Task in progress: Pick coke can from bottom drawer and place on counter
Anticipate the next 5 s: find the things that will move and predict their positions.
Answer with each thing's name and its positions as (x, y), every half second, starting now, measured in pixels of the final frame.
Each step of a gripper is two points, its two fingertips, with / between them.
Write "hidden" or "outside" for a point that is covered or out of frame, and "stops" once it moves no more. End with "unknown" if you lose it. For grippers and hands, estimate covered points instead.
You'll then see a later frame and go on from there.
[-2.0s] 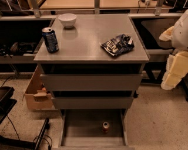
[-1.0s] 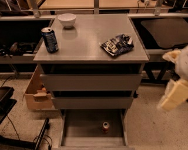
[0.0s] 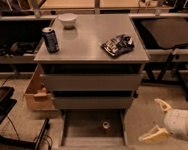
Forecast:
robot gripper: (140, 139)/(155, 100) (134, 134)/(151, 100) (125, 132)/(142, 99) (115, 129)/(129, 98) (110, 130)/(120, 101) (108, 134)/(115, 106) (109, 136)/(114, 109) (108, 137)/(113, 111) (109, 137)/(113, 112) (110, 137)/(114, 113) (109, 137)/(113, 114)

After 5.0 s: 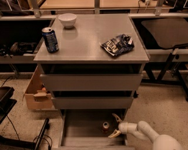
red coke can: (106, 127) (106, 128) (105, 127) (112, 123) (120, 122) (130, 112) (141, 95) (148, 80) (147, 76) (146, 56) (140, 30)
robot gripper: (109, 137)/(113, 114) (103, 133)/(105, 119) (100, 129)/(102, 120) (107, 123)/(109, 116) (115, 121)/(116, 113) (125, 111)/(126, 102) (136, 93)/(138, 85) (142, 76)/(144, 68) (141, 73)/(144, 65) (139, 52)/(143, 44) (134, 24)/(139, 16)

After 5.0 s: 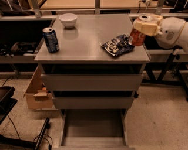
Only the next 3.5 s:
red coke can: (140, 30) (131, 13) (118, 12) (105, 18) (98, 24) (96, 28) stops
robot gripper: (134, 24)/(139, 16) (125, 6)/(130, 4) (113, 4)/(116, 3) (99, 11)/(101, 8) (92, 18)/(94, 13) (89, 22)/(92, 18) (90, 22)/(92, 18) (88, 23)/(93, 17)

